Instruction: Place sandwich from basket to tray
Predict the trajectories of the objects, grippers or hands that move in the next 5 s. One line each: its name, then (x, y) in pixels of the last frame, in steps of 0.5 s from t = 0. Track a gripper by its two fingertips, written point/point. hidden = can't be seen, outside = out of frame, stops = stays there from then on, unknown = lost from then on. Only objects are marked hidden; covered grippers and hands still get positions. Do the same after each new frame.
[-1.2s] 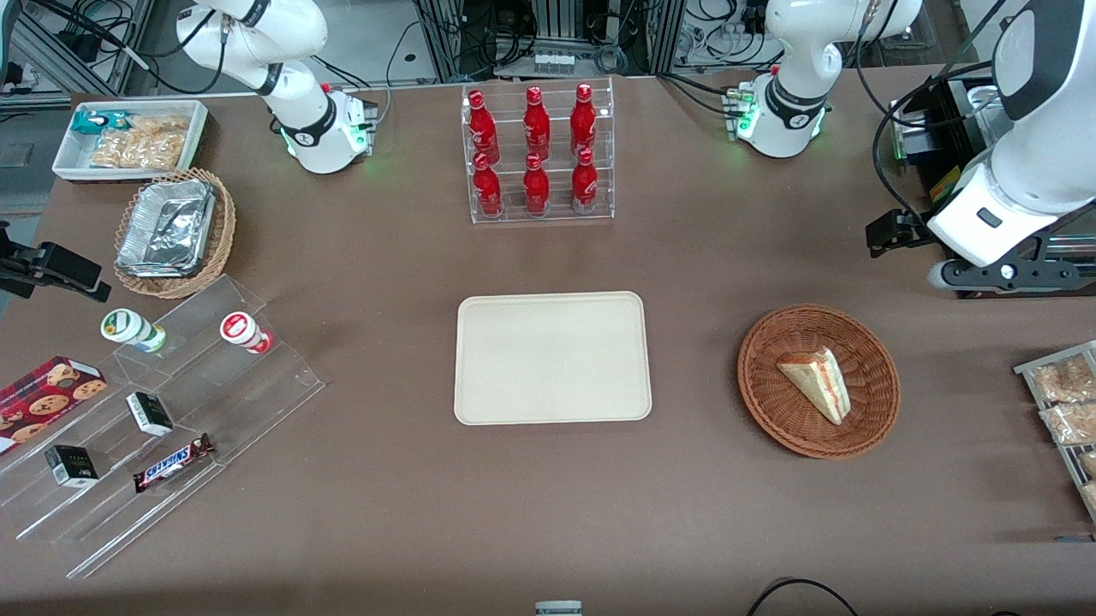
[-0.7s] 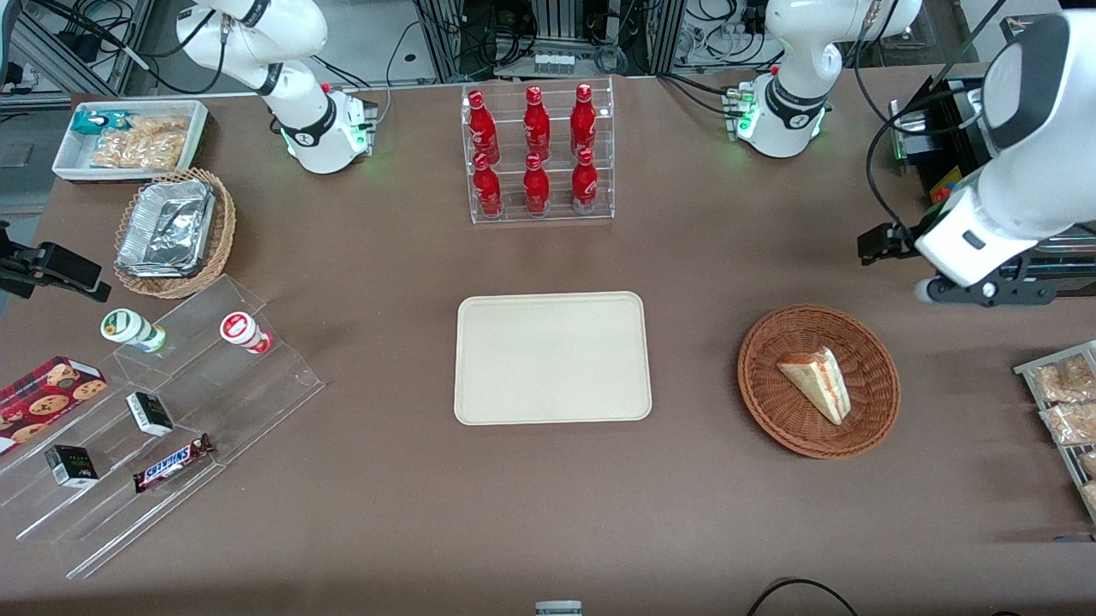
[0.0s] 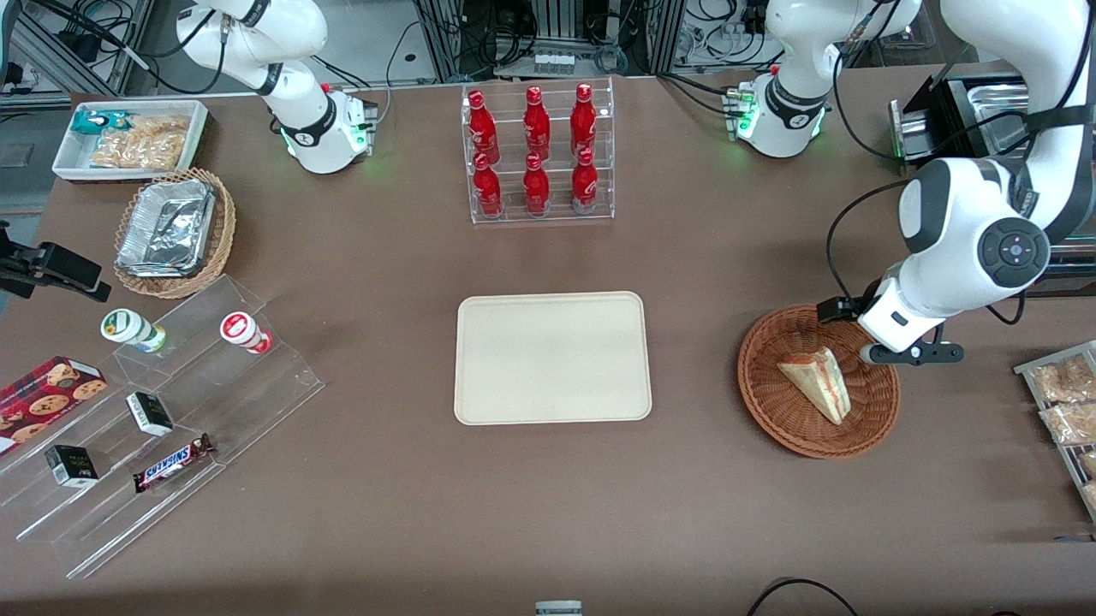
triangular sandwich: (817, 382) (817, 382) (817, 382) (817, 381) (816, 374) (793, 343) (682, 341) (613, 348) (559, 357) (549, 365) (550, 368)
gripper: (826, 319)/(878, 318) (820, 359)/(861, 336) (810, 383)/(840, 351) (798, 387)/(822, 358) (812, 362)/(819, 355) (800, 322)/(808, 320) (689, 318)/(697, 318) (604, 333)/(612, 332) (547, 340)/(554, 339) (541, 344)/(554, 342) (539, 348)/(564, 345)

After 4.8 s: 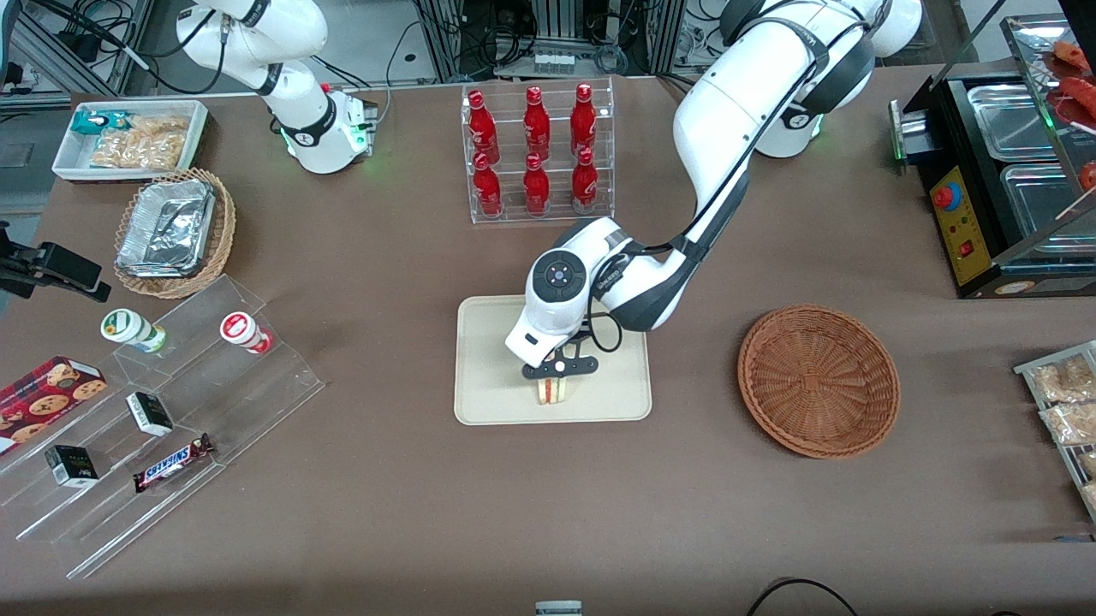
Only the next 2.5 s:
gripper: (544, 347)/(559, 346) (530, 348)/(574, 342) (545, 323)/(597, 315) (617, 319)/(670, 302) (699, 316)/(754, 301) (790, 277)/(850, 276)

